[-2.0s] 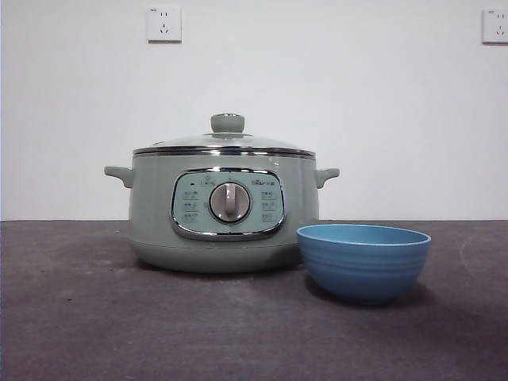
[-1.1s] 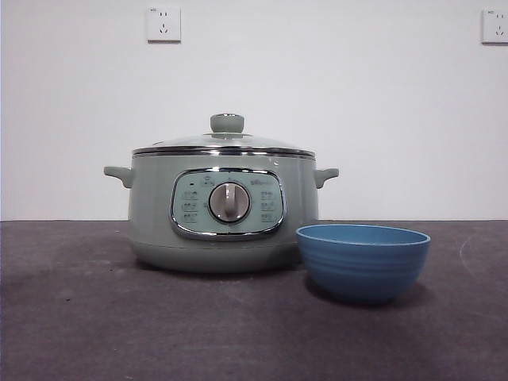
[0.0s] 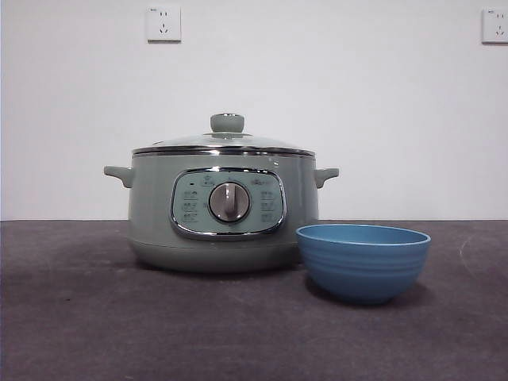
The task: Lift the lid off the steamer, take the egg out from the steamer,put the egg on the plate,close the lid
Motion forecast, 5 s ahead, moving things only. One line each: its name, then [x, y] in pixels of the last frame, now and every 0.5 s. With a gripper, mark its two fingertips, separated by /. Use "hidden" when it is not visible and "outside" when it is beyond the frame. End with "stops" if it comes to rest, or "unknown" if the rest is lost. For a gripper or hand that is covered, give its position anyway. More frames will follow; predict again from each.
glass lid with grey-green knob: [225, 141] [225, 141] [225, 141] [225, 141] [225, 141] [225, 141] [225, 141] [225, 141] [225, 107] hidden hidden
left gripper: outside outside outside [158, 38]/[204, 25] [198, 94]/[245, 82] [209, 125]/[260, 124] [221, 132]/[255, 132] [226, 132]/[251, 131] [225, 89]/[250, 88] outside outside
right gripper: outside outside outside outside outside outside outside outside outside [337, 6]/[388, 68] [257, 42]/[311, 86]

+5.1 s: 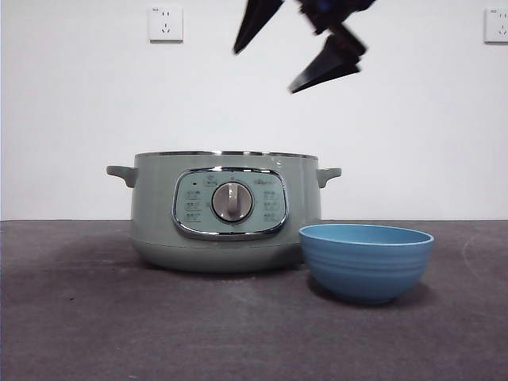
brown egg: hidden hidden hidden hidden hidden hidden hidden [359, 170] [349, 251] hidden hidden
right gripper: [236, 52]/[291, 90] [207, 161]/[259, 173] [203, 180]/[256, 188] [199, 207]/[248, 214] [204, 212]/[232, 217] [202, 202]/[229, 206] outside [330, 177]/[367, 181] [321, 261]/[356, 265] [328, 273]/[364, 277] [311, 246]/[357, 250]

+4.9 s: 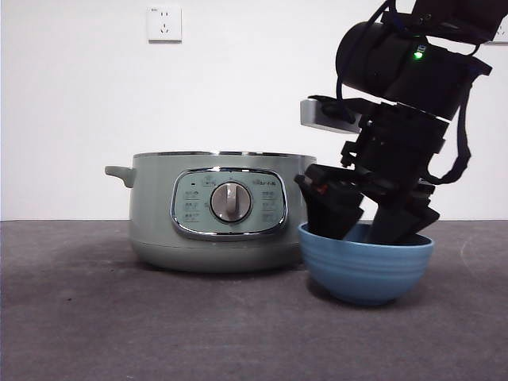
glass lid with grey-green knob: hidden hidden [151, 14] [210, 87] [222, 113] [224, 136] [226, 138] stops
left gripper: outside outside outside [210, 70]/[240, 69] [224, 96]/[250, 95] [226, 125]/[252, 125] [227, 128]/[252, 128] stops
right gripper: [314, 266]/[357, 271] [306, 202]/[357, 203] outside outside outside outside outside outside outside outside outside

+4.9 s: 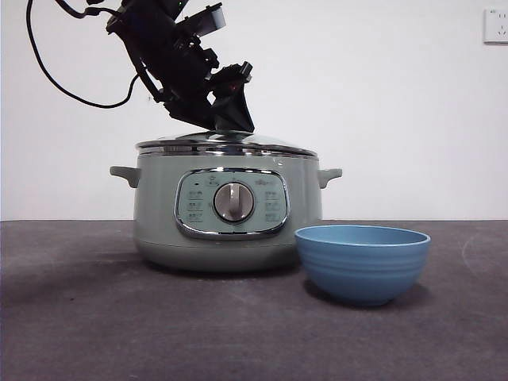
left gripper: [227, 131]/[253, 130] [228, 131]/[254, 130] [228, 131]/[254, 130] [225, 131]/[252, 130] [217, 130]/[255, 130] [207, 126]/[251, 124] [172, 59]/[219, 47] outside outside outside outside

